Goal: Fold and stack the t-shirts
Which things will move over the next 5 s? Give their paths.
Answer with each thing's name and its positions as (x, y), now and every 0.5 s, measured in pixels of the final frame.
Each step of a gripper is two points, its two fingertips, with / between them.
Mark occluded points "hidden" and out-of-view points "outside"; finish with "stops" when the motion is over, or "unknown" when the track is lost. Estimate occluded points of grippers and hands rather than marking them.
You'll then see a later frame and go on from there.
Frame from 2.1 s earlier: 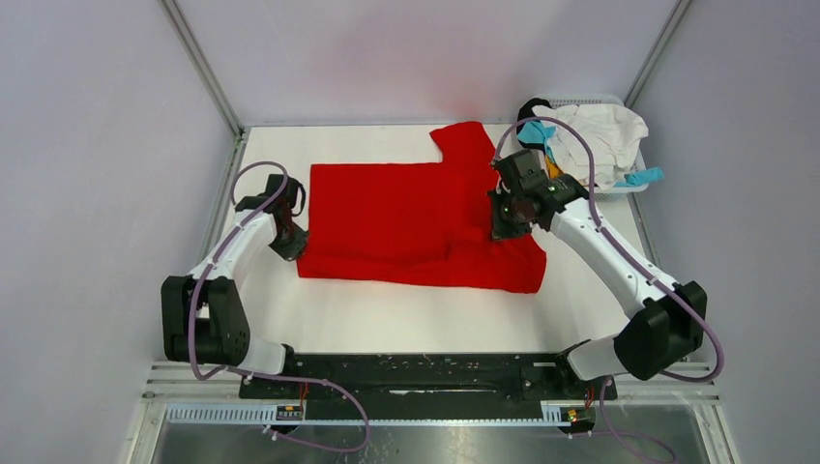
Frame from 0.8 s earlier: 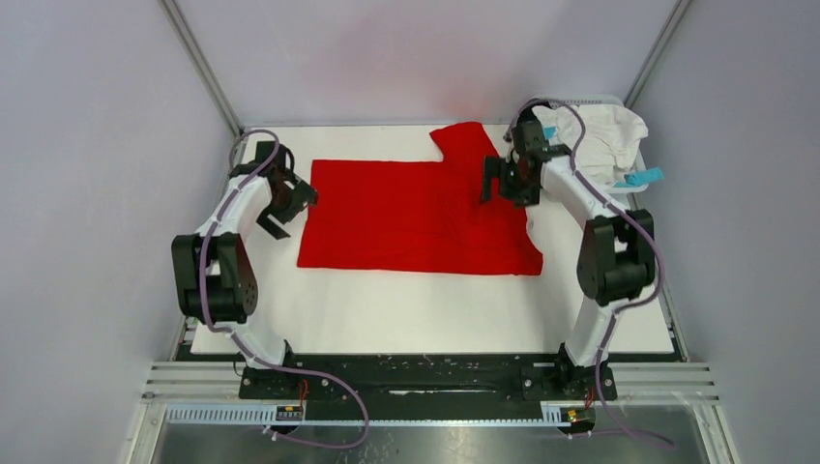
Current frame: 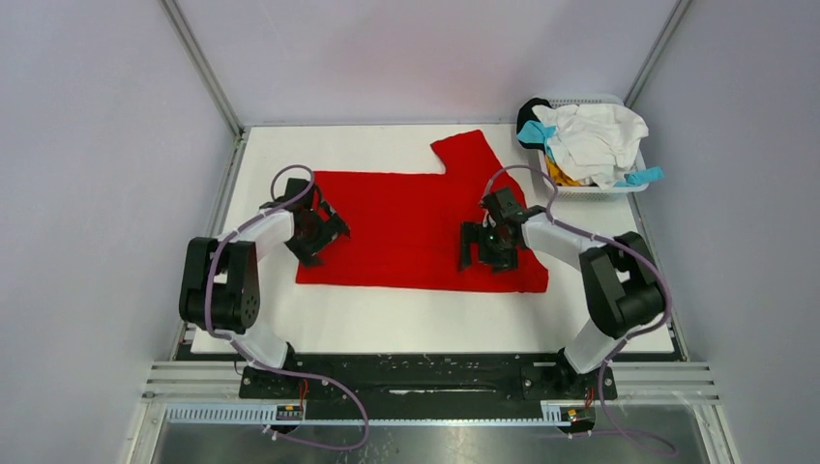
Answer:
red t-shirt: (422, 226) (434, 252) (442, 264) (442, 274) stops
robot's left gripper: (323, 262)/(348, 239) (334, 292)/(360, 269) (341, 309)/(367, 285) (334, 323)/(362, 297) (319, 279)/(349, 254) (296, 231)/(319, 213) (308, 231)/(318, 223) (315, 230)/(315, 230) stops
robot's right gripper: (460, 269)/(491, 271) (477, 297)/(509, 303) (487, 311)/(522, 318) (491, 317)/(526, 322) (487, 286)/(520, 290) (483, 279)/(516, 281) (481, 277)/(515, 279) (474, 220)/(507, 226) (467, 151)/(496, 160) (471, 156)/(497, 168) (465, 163)/(490, 172)

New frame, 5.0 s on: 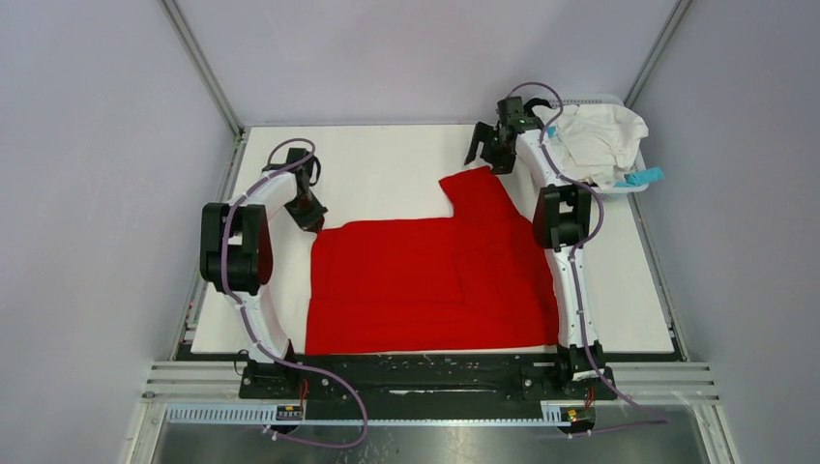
red t-shirt: (439, 277) (439, 278) (438, 279) (437, 286) (437, 296) (438, 302) (438, 303) (439, 304) (439, 303) (436, 295) (432, 286)
robot's left gripper: (318, 231)/(318, 231) (317, 232)/(318, 232) (318, 227)/(319, 226) (319, 247)/(319, 247) (313, 258)/(313, 258) (307, 260)/(308, 260) (307, 281)/(307, 280) (300, 305)/(315, 293) (302, 278)/(331, 253) (329, 297)/(359, 277) (331, 299)/(360, 279)
robot's right gripper: (465, 164)/(489, 173) (479, 179)/(479, 179) (482, 182)/(482, 182) (489, 229)/(489, 229) (520, 261)/(520, 261) (537, 278)/(537, 278) (535, 298)/(535, 298) (535, 330)/(551, 330) (487, 305)/(522, 307) (469, 307)/(501, 313) (462, 282)/(496, 289)

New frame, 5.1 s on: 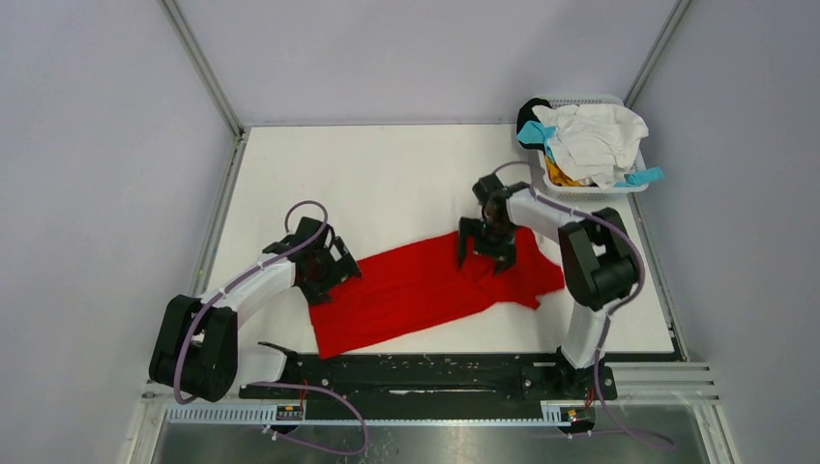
red t-shirt: (432, 285) (436, 272) (445, 270) (446, 269) (442, 261) (435, 251) (426, 253) stops
robot's left gripper: (332, 300)/(361, 279) (370, 317)/(400, 299) (379, 332)/(413, 319) (361, 321)/(398, 313) (370, 308)/(404, 300) (409, 306)/(440, 300) (398, 326)/(430, 323) (371, 325)/(405, 319) (374, 345)/(393, 341) (387, 347)/(390, 346) (388, 353)/(389, 353)
robot's right gripper: (460, 266)/(493, 272) (435, 200)/(465, 204) (436, 199)/(465, 203) (463, 241)/(496, 246) (456, 220)/(487, 223) (438, 203)/(468, 206) (412, 197)/(440, 198) (427, 203)/(461, 200) (464, 327)/(494, 327) (458, 346)/(469, 347) (463, 352)/(463, 352)

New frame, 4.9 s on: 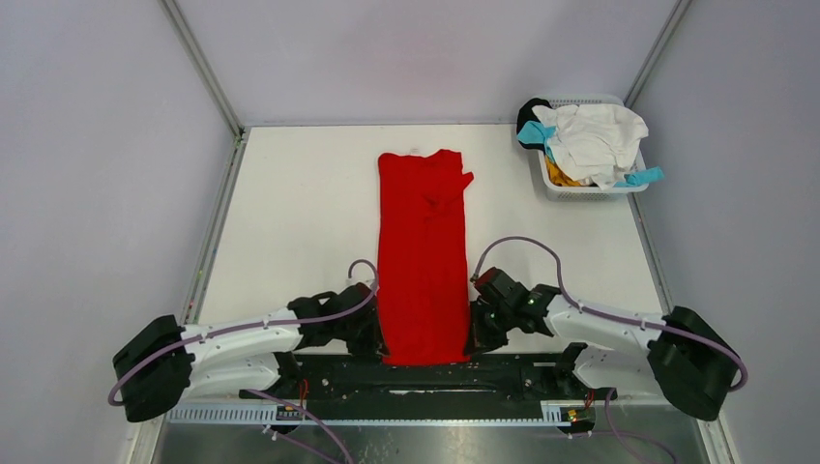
red t-shirt: (424, 258) (424, 244) (422, 226) (422, 217) (422, 215) (422, 215) (422, 216) (423, 217) (432, 267) (434, 258) (437, 252)
robot's left gripper: (388, 353)/(388, 353) (400, 313)/(401, 313) (392, 254)/(393, 253) (391, 227)/(392, 227) (375, 221)/(402, 212) (359, 266)/(390, 254) (371, 281)/(388, 274) (388, 273)/(388, 273) (385, 329)/(385, 329) (390, 278)/(390, 278) (394, 229)/(395, 229)
robot's right gripper: (464, 353)/(464, 353) (454, 318)/(454, 318) (449, 253)/(449, 253) (454, 229)/(454, 229) (441, 214)/(467, 225) (454, 250)/(481, 262) (458, 271)/(470, 277) (460, 272)/(460, 272) (472, 332)/(472, 332) (475, 298)/(475, 298) (483, 253)/(483, 253)

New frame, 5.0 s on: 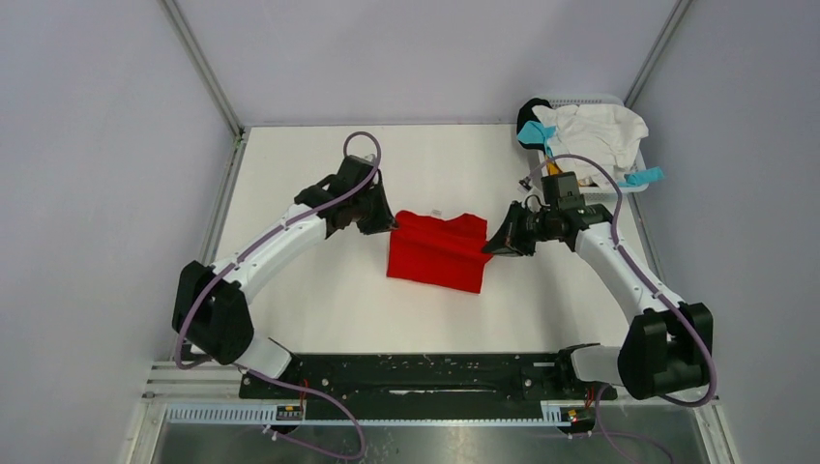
red t-shirt: (437, 251) (444, 239) (449, 230) (451, 228) (451, 225) (435, 219) (420, 213) (339, 174) (308, 159) (300, 158) (300, 158)
robot's left gripper: (395, 226)/(396, 225) (403, 201)/(404, 201) (401, 198)/(418, 192) (391, 205)/(420, 194) (402, 209)/(429, 199) (421, 211)/(427, 209) (391, 206)/(392, 206) (304, 160)/(305, 159) (270, 142)/(272, 142) (244, 128)/(276, 127) (283, 139)/(320, 128)
robot's right gripper: (484, 250)/(484, 250) (487, 225)/(487, 225) (493, 215)/(496, 217) (488, 193)/(512, 211) (456, 198)/(480, 211) (448, 187)/(471, 203) (481, 178)/(507, 192) (497, 194)/(526, 206) (504, 201)/(535, 213) (513, 205)/(546, 217) (530, 231)/(565, 244)

